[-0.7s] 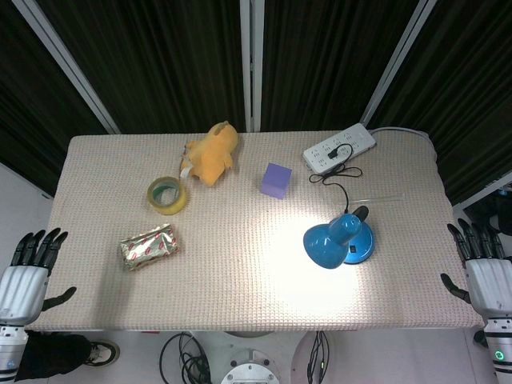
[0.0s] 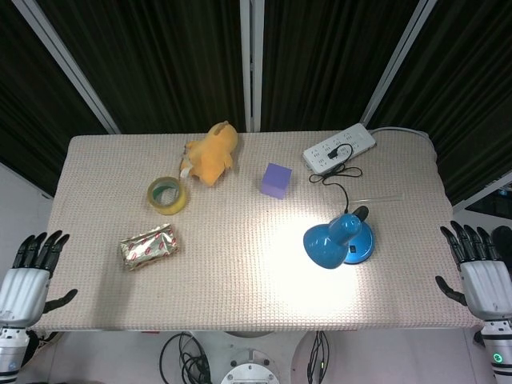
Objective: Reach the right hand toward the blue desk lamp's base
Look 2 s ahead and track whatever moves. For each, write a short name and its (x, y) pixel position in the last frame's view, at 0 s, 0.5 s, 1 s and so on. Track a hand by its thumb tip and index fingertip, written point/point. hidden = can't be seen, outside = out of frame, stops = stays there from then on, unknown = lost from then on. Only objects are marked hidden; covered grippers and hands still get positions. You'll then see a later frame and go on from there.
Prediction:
right hand: (437, 277)/(441, 227) (402, 277)/(396, 236) (372, 277)/(358, 245) (369, 277)/(353, 247) (369, 278)/(352, 247)

